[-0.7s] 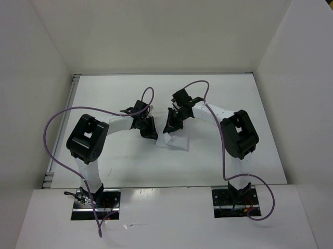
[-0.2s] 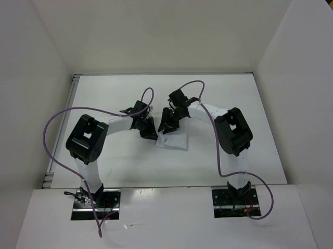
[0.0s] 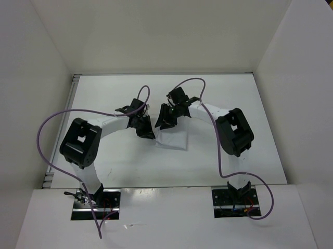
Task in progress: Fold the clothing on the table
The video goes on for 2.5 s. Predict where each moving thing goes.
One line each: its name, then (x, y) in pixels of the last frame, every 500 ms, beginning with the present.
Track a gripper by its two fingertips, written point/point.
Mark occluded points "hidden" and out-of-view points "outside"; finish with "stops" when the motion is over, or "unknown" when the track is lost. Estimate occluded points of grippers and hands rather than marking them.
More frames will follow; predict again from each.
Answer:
robot's left gripper: (153, 137)/(154, 137) (164, 126)/(164, 126) (159, 138)/(159, 138) (158, 141)/(159, 141) (145, 137)/(152, 135) (134, 144)/(141, 141)
robot's right gripper: (155, 127)/(159, 128) (170, 114)/(170, 114) (182, 117)/(182, 117) (187, 115)/(190, 116) (197, 123)/(209, 127) (204, 128)/(216, 132)

